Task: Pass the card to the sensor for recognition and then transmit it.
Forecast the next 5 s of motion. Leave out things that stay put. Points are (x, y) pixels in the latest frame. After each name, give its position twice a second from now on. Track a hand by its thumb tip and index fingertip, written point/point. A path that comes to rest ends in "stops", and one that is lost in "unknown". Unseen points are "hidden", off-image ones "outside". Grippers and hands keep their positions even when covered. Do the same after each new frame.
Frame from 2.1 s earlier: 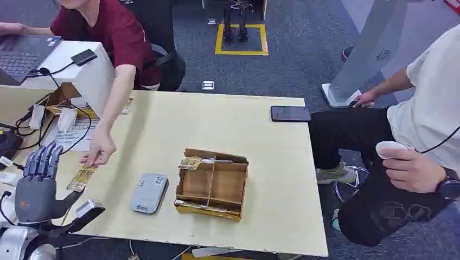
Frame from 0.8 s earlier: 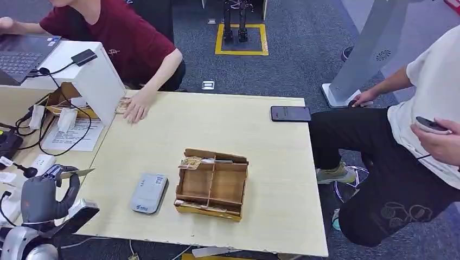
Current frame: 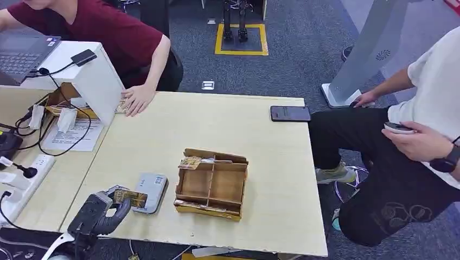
gold patterned card: (131, 198) (137, 193) (147, 180) (143, 181) (139, 183) (140, 187) (142, 189) (145, 190) (113, 166) (96, 144) (87, 128)
white handheld controller: (400, 130) (383, 131) (374, 141) (370, 148) (366, 154) (365, 157) (368, 153) (391, 138) (373, 122) (351, 111) (368, 112)
robot hand: (128, 200)/(126, 190) (133, 196)/(130, 186) (139, 183)/(137, 172) (137, 185)/(134, 174) (135, 186)/(131, 176) (136, 190)/(134, 179) (138, 192)/(136, 180) (143, 192)/(135, 184) (112, 169)/(104, 166) (96, 146)/(85, 142) (91, 132)/(74, 121)
red-shirted person's right-side hand: (121, 95)/(121, 108) (123, 95)/(122, 109) (121, 97)/(121, 110) (122, 98)/(124, 112) (122, 99)/(126, 114) (123, 100)/(128, 114) (122, 99)/(123, 112) (122, 99)/(122, 111) (121, 101)/(124, 112) (112, 107)/(119, 122) (102, 114)/(108, 131)
white-shirted person's right-side hand: (401, 123)/(382, 131) (383, 122)/(367, 132) (373, 133)/(359, 144) (369, 139)/(356, 150) (365, 146)/(352, 156) (363, 149)/(351, 160) (368, 145)/(353, 154) (394, 131)/(374, 136) (376, 114)/(357, 120) (356, 106)/(337, 109) (374, 108)/(354, 108)

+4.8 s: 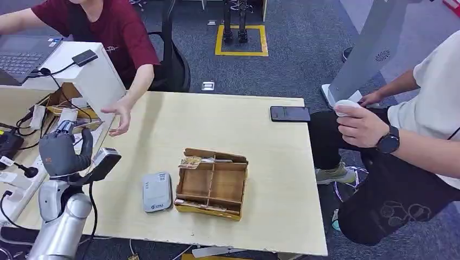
gold patterned card: (85, 127) (91, 129) (99, 127) (110, 118) (121, 110) (124, 106) stops
white handheld controller: (349, 111) (398, 113) (424, 114) (417, 113) (410, 112) (404, 111) (401, 111) (397, 111) (392, 113) (388, 114) (386, 116)
robot hand: (86, 130)/(73, 124) (98, 136)/(75, 117) (116, 151)/(92, 124) (142, 179)/(132, 151) (168, 207)/(171, 178) (181, 217)/(191, 189) (187, 217)/(199, 190) (195, 222)/(208, 192) (197, 223)/(212, 195) (194, 222)/(209, 193) (191, 219)/(206, 191)
red-shirted person's right-side hand: (101, 111)/(110, 131) (102, 118)/(105, 131) (105, 121)/(106, 128) (112, 117)/(114, 124) (119, 112)/(121, 120) (121, 110)/(121, 118) (117, 108)/(116, 117) (123, 110)/(130, 116) (118, 108)/(121, 115) (119, 108)/(124, 113) (130, 107)/(140, 116)
white-shirted person's right-side hand: (353, 106)/(335, 108) (406, 111)/(382, 108) (432, 112)/(408, 109) (419, 107)/(405, 110) (406, 103)/(401, 111) (399, 101)/(397, 111) (396, 101)/(395, 110) (390, 102)/(390, 111) (385, 104)/(385, 114) (381, 106)/(382, 117) (378, 109)/(380, 119)

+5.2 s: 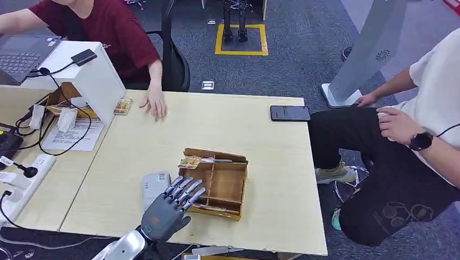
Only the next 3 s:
gold patterned card: (190, 205) (190, 205) (190, 205) (188, 205) (174, 187) (135, 142) (104, 122)
white handheld controller: (385, 116) (385, 117) (390, 116) (413, 101) (422, 88) (371, 108) (356, 116)
robot hand: (190, 218)/(204, 190) (189, 218)/(203, 188) (189, 210)/(196, 200) (184, 205)/(192, 202) (167, 180)/(176, 177) (124, 136)/(134, 132) (97, 119)/(100, 111)
red-shirted person's right-side hand: (139, 107)/(153, 119) (142, 113)/(154, 121) (142, 114)/(153, 121) (143, 114)/(153, 121) (144, 115)/(153, 121) (139, 107)/(143, 115) (114, 109)/(113, 119)
white-shirted person's right-side hand: (377, 110)/(379, 120) (377, 113)/(379, 121) (382, 113)/(383, 121) (402, 98)/(402, 109) (413, 84)/(407, 95) (373, 103)/(356, 107) (360, 111)/(343, 116)

